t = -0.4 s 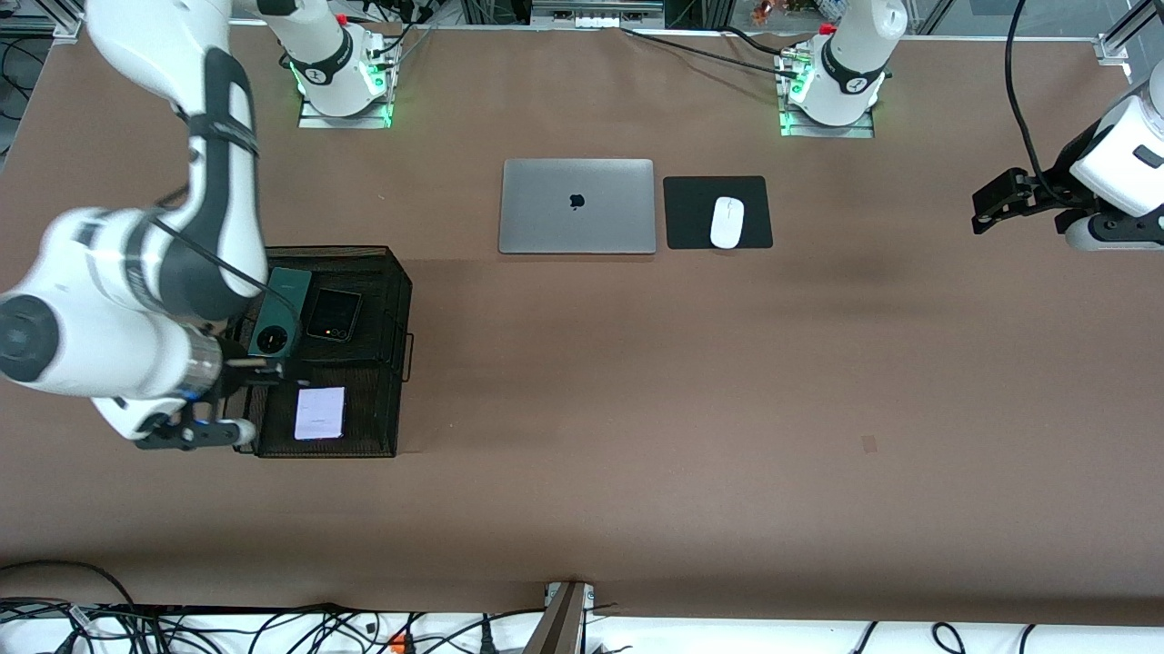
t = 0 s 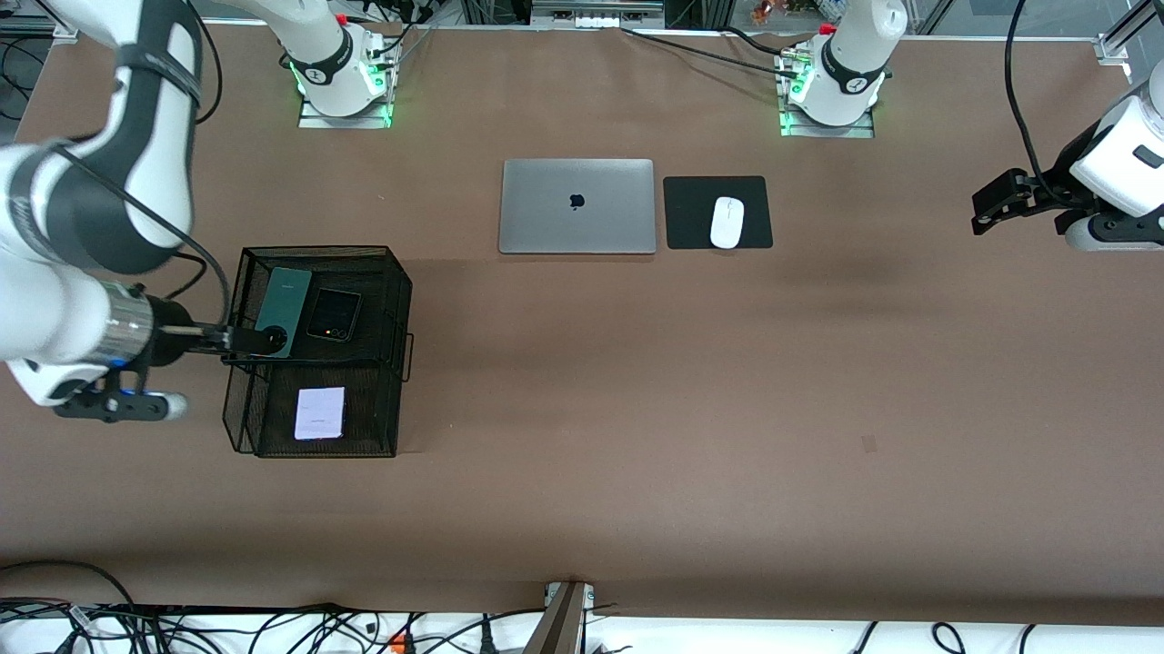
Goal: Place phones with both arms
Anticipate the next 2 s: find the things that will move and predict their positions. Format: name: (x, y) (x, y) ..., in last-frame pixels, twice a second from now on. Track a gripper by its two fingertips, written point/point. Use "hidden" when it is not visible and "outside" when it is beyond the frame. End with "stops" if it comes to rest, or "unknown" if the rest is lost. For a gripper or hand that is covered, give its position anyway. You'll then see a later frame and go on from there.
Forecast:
robot's right gripper: (206, 344)/(266, 347) (156, 325)/(215, 333) (112, 296)/(180, 300) (136, 268)/(200, 276) (158, 274)/(223, 281)

